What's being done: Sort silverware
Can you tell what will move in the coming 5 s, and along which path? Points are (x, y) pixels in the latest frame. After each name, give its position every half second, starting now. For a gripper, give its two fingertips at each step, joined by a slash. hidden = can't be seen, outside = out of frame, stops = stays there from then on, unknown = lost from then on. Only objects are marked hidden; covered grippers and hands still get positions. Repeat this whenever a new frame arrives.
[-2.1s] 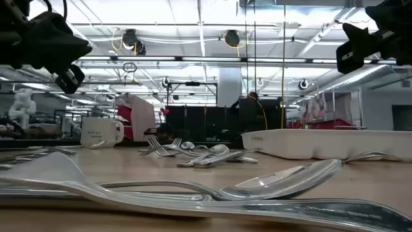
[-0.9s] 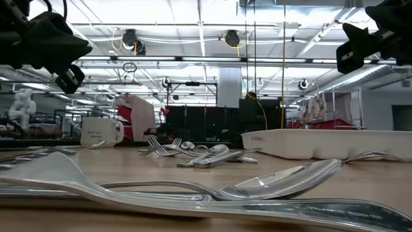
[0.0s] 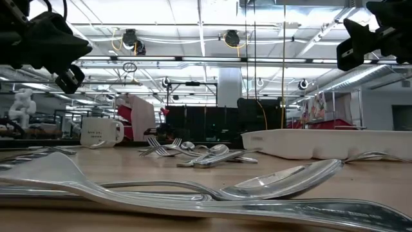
robot's left gripper: (89, 51)/(86, 46) (92, 51)/(89, 48) (101, 17)/(98, 14) outside outside outside outside outside outside (134, 13)/outside (104, 105)/(106, 96)
robot's right gripper: (367, 3)/(346, 19) outside/(331, 14) outside outside outside outside outside/(283, 8) (239, 38)/(249, 46) (215, 66)/(227, 72) (213, 80)/(226, 85) (222, 91)/(237, 95)

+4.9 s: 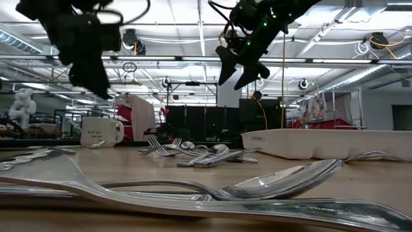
robot's left gripper: (106, 103)/(107, 93) (104, 106)/(106, 96) (106, 106)/(109, 97) (107, 106)/(110, 97) (107, 105)/(111, 98) (108, 105)/(112, 98) (108, 105)/(112, 98) (109, 105)/(115, 99) stops
robot's right gripper: (220, 85)/(234, 90) (209, 109)/(221, 112) (201, 133)/(213, 133) (199, 132)/(211, 133) (202, 149)/(213, 148) (204, 149)/(208, 149) (208, 150)/(208, 149) (201, 134)/(201, 134) (195, 130)/(198, 128) (201, 149)/(203, 145) (204, 149)/(204, 147)

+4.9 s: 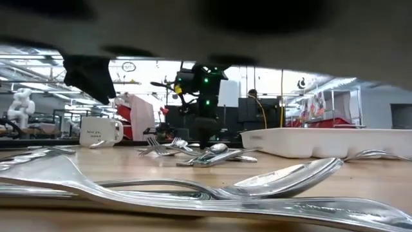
silver spoon: (205, 157) (205, 157) (205, 157) (205, 157) (205, 157) (205, 157) (205, 157) (190, 150) (219, 120) (295, 102) (318, 110)
silver fork: (175, 150) (175, 150) (175, 150) (175, 150) (175, 150) (175, 150) (175, 150) (167, 151) (161, 151) stops
robot's left gripper: (110, 105)/(116, 99) (110, 105)/(116, 99) (110, 105)/(116, 99) (141, 96)/(151, 86) (126, 98)/(136, 92) (110, 74)/(119, 64) (109, 73)/(118, 64) (110, 73)/(119, 66) (109, 74)/(118, 67) (110, 74)/(119, 67) (110, 77)/(120, 72)
robot's right gripper: (203, 149)/(203, 148) (203, 149)/(203, 147) (192, 129)/(192, 129) (208, 108)/(210, 114) (223, 62)/(221, 70) (225, 121)/(221, 130) (222, 146)/(223, 155) (218, 153)/(218, 154) (246, 112)/(246, 112) (315, 86)/(315, 86) (320, 90)/(320, 90)

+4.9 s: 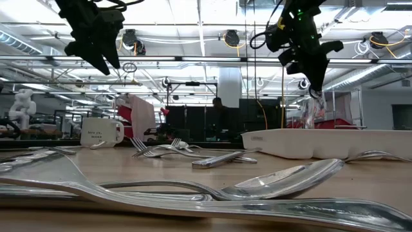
silver spoon: (312, 110) (342, 114) hidden hidden hidden hidden hidden hidden hidden hidden hidden
silver spoon: (370, 157) (370, 157) (370, 157) (370, 157) (370, 157) (370, 157) (370, 157) (370, 157) (369, 157) (356, 133) (337, 86)
robot's left gripper: (110, 76)/(120, 70) (111, 84)/(121, 80) (112, 85)/(122, 80) (112, 85)/(122, 81) (112, 85)/(122, 81) (112, 85)/(122, 81) (112, 85)/(122, 81) (112, 85)/(121, 80) (112, 85)/(121, 80) (113, 84)/(121, 80) (135, 74)/(144, 65)
robot's right gripper: (320, 90)/(320, 90) (341, 103)/(341, 103) (344, 117)/(344, 117) (337, 135)/(336, 135) (336, 136)/(328, 137) (310, 86)/(308, 94) (347, 102)/(352, 108) (382, 137)/(390, 141) (400, 177)/(407, 173) (389, 154)/(389, 154) (320, 72)/(320, 72)

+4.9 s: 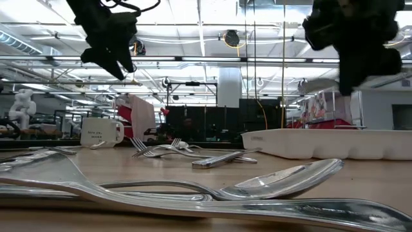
silver spoon: (337, 86) hidden hidden hidden (288, 1) (280, 3) (274, 3) (292, 1) (290, 3) (280, 7) (273, 9)
robot's left gripper: (126, 79)/(135, 72) outside (213, 12)/(209, 4) outside outside outside outside outside outside outside/(225, 1) outside
robot's right gripper: (339, 88)/(339, 88) (265, 1)/(265, 1) outside outside outside outside outside outside outside (258, 5)/(258, 5) outside

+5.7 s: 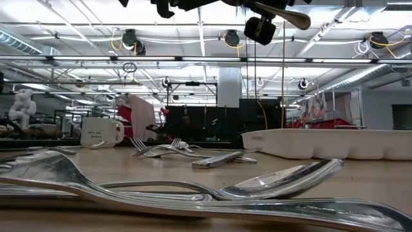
silver spoon: (267, 10) (259, 26) (253, 39) (255, 38) (256, 40) (257, 42) (269, 33) (287, 43) (306, 58) (321, 81) (328, 96)
robot's left gripper: outside (229, 5)/(229, 5) (223, 25)/(223, 25) (222, 28)/(223, 28) (224, 34)/(224, 34) (221, 42)/(221, 40) (195, 56)/(195, 52) (192, 37)/(194, 33) (197, 36)/(200, 29) (195, 40)/(197, 32) (194, 35)/(195, 26)
robot's right gripper: (247, 1)/(247, 1) (243, 19)/(242, 24) (236, 35)/(237, 48) (227, 30)/(228, 40) (228, 38)/(228, 38) (229, 40)/(229, 40) (240, 35)/(240, 35) (269, 29)/(269, 29) (287, 61)/(287, 61) (299, 89)/(299, 89) (316, 107)/(316, 107)

